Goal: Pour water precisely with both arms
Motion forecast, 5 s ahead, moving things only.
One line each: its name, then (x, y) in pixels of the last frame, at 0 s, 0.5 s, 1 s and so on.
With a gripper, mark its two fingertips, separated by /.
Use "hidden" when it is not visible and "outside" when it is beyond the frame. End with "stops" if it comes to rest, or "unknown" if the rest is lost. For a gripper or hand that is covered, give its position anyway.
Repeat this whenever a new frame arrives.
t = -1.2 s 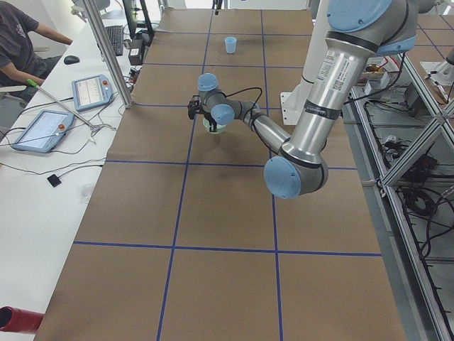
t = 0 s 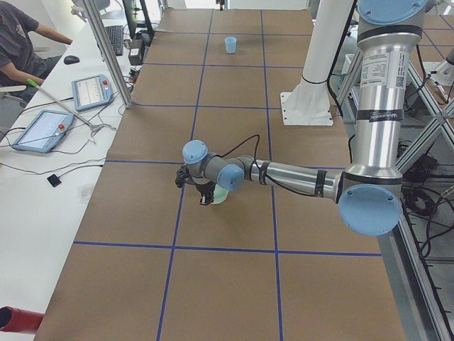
pale green bowl: (215, 193) (216, 198) (216, 202) stops
robot's left gripper: (211, 201)/(212, 201) (214, 209)/(214, 208) (206, 207)/(209, 195) (191, 205)/(198, 184) (187, 221)/(194, 198) (190, 218)/(196, 194) (198, 223)/(203, 198) (200, 230)/(204, 205) (201, 239)/(204, 214) (202, 237)/(205, 212) (203, 233)/(206, 208)
robot's right gripper: (222, 10)/(218, 4) (224, 8)/(221, 3) (224, 6)/(221, 1) (224, 2)/outside (226, 1)/outside (228, 2)/outside (230, 3)/outside stops

